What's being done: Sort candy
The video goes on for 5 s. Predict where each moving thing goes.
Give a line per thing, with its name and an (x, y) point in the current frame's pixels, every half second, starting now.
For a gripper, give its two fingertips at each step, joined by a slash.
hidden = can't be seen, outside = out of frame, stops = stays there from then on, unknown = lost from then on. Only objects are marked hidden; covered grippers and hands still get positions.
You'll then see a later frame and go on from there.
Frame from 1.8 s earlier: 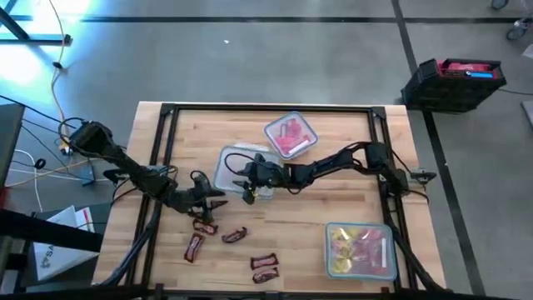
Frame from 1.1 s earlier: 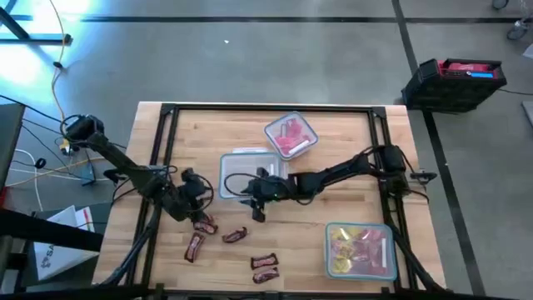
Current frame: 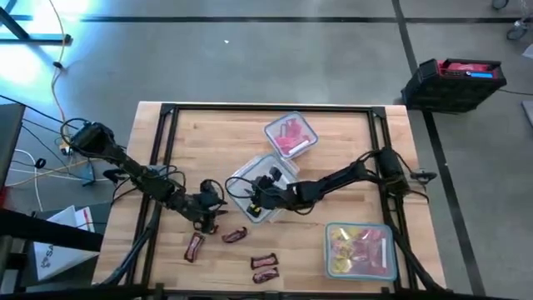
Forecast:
clear plastic container: (262, 187) (263, 186) (263, 185) (261, 180) (261, 181) (261, 181) (259, 179) (250, 180) (240, 176) stops
clear lid with blue rim: (262, 187) (263, 186) (263, 185) (260, 180) (261, 181) (261, 181) (257, 179) (248, 180) (243, 167) (258, 137) (290, 125)
left gripper: (228, 212)/(217, 225) (233, 207)/(229, 219) (237, 207)/(238, 216) (237, 214)/(235, 222) (242, 189)/(242, 198) (243, 184)/(245, 192) (241, 188)/(241, 197) (229, 202)/(225, 212) (223, 205)/(221, 216) stops
right gripper: (245, 191)/(247, 203) (244, 192)/(247, 203) (243, 193)/(246, 203) (244, 197)/(242, 209) (252, 213)/(252, 231) (251, 203)/(253, 221) (249, 199)/(250, 214) (240, 204)/(243, 210) (232, 190)/(234, 195) (242, 163)/(238, 168) (266, 143)/(263, 148)

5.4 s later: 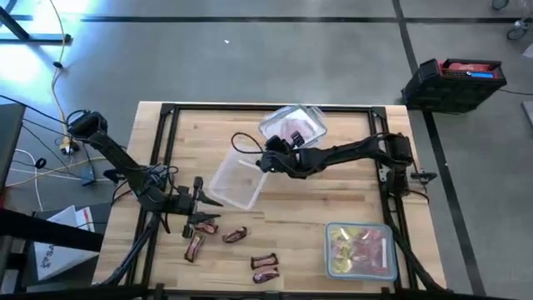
brown wrapped candy bar: (264, 261) (264, 261) (264, 261) (264, 261) (264, 261) (264, 261) (264, 261) (257, 247) (250, 232) (243, 218) (242, 188)
left gripper: (223, 206)/(222, 216) (223, 205)/(222, 215) (223, 204)/(222, 214) (223, 203)/(222, 213) (223, 203)/(222, 213) (226, 214)/(224, 223) (221, 218)/(219, 227) (220, 217)/(219, 225) (220, 216)/(218, 223) (219, 215)/(218, 222) (220, 212)/(219, 217)
right gripper: (270, 142)/(266, 148) (270, 140)/(265, 150) (261, 149)/(257, 162) (252, 184)/(250, 197) (252, 240)/(254, 257) (261, 253)/(263, 268) (262, 255)/(264, 268) (256, 241)/(257, 253) (249, 228)/(250, 238) (242, 214)/(242, 223) (243, 184)/(241, 193)

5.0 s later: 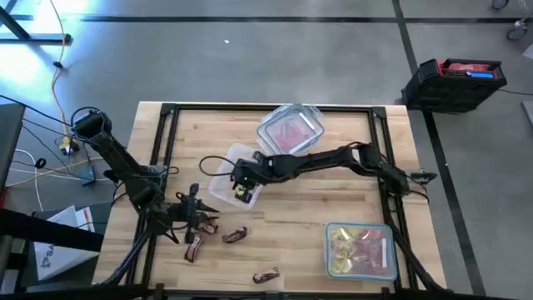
brown wrapped candy bar: (266, 275) (266, 275) (266, 275) (266, 275) (266, 275) (265, 276) (258, 272) (253, 270) (252, 270) hidden hidden
left gripper: (220, 212)/(219, 217) (220, 212)/(219, 217) (220, 211)/(219, 217) (220, 209)/(220, 216) (221, 210)/(221, 216) (222, 212)/(220, 218) (222, 212)/(220, 218) (221, 213)/(220, 219) (220, 214)/(219, 220) (219, 220)/(217, 226) (218, 225)/(214, 230)
right gripper: (243, 184)/(241, 193) (244, 181)/(238, 193) (240, 197)/(238, 211) (256, 248)/(256, 264) (264, 266)/(266, 281) (264, 270)/(268, 281) (258, 264)/(262, 278) (255, 263)/(255, 276) (254, 265)/(250, 277) stops

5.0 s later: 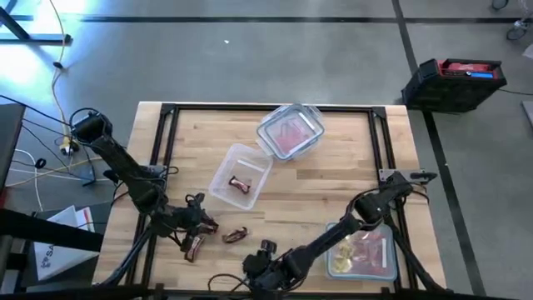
left gripper: (218, 225)/(214, 230) (218, 225)/(214, 230) (219, 223)/(216, 229) (220, 216)/(219, 222) (223, 198)/(222, 204) (227, 182)/(227, 187) (228, 179)/(227, 186) (223, 204)/(221, 209) (216, 217)/(213, 224) (214, 222)/(212, 229) (213, 222)/(212, 229)
right gripper: (257, 268)/(247, 276) (257, 267)/(250, 272) (251, 254)/(245, 260) (237, 214)/(232, 221) (237, 173)/(232, 180) (244, 170)/(236, 179) (242, 182)/(232, 188) (240, 227)/(230, 232) (241, 238)/(231, 245) (238, 231)/(229, 238) (240, 224)/(233, 231)

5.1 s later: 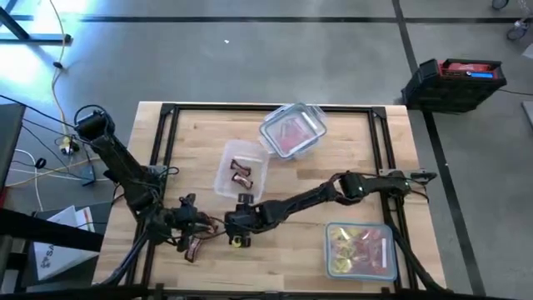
brown wrapped candy bar: (241, 167) (231, 171) stops
brown wrapped candy bar: hidden hidden hidden (233, 195) (235, 183) hidden (236, 180) stops
left gripper: (213, 222)/(212, 229) (214, 222)/(212, 228) (214, 222)/(212, 228) (214, 222)/(212, 229) (214, 222)/(212, 229) (210, 220)/(207, 228) (205, 216)/(200, 227) (204, 215)/(199, 226) stops
right gripper: (240, 223)/(234, 230) (239, 230)/(235, 238) (235, 214)/(232, 223) (234, 191)/(233, 201) (235, 184)/(233, 197) (238, 217)/(232, 229) (242, 246)/(235, 257) (244, 248)/(237, 260) (244, 249)/(238, 260) stops

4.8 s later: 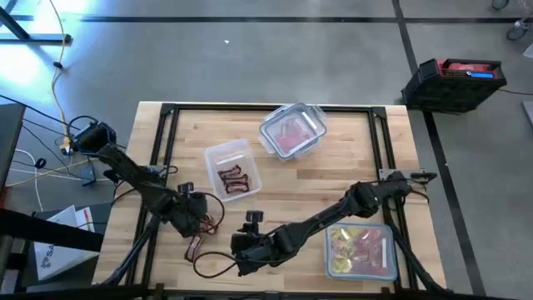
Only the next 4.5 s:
brown wrapped candy bar: (202, 217) (204, 215) (210, 212) (216, 193) (221, 175) (226, 160) stops
left gripper: (204, 212)/(199, 223) (205, 211)/(201, 221) (209, 209)/(206, 217) (216, 193)/(214, 201) (224, 176)/(221, 185) (227, 170)/(224, 178) (215, 202)/(211, 212) (205, 227)/(201, 239) (207, 226)/(203, 237) (207, 227)/(204, 236)
right gripper: (246, 251)/(239, 262) (252, 254)/(246, 266) (273, 262)/(265, 276) (274, 265)/(267, 279) (276, 268)/(268, 282) (277, 271)/(270, 284) (276, 270)/(269, 283) (275, 269)/(267, 282) stops

